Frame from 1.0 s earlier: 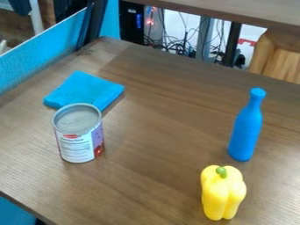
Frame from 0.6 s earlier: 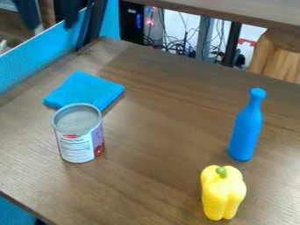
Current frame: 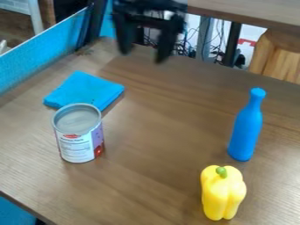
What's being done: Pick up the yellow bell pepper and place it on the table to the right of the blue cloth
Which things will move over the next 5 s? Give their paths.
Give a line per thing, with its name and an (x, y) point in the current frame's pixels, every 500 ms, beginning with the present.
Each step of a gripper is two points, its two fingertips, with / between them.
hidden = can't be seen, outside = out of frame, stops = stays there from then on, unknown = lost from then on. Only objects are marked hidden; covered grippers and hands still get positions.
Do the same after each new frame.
yellow bell pepper: (223, 192) (223, 192) (223, 192) (222, 192) (220, 191) (218, 192) (223, 165) (231, 98) (214, 60) (188, 58) (161, 74)
black robot gripper: (124, 54)/(158, 63) (186, 98)/(219, 119) (204, 132)/(238, 160) (204, 153)/(232, 177) (211, 167)/(230, 184) (215, 174)/(224, 184) (218, 142)/(225, 152) (223, 70)/(231, 80) (206, 35)/(214, 43) (182, 37)/(189, 43) (154, 56)/(160, 62)

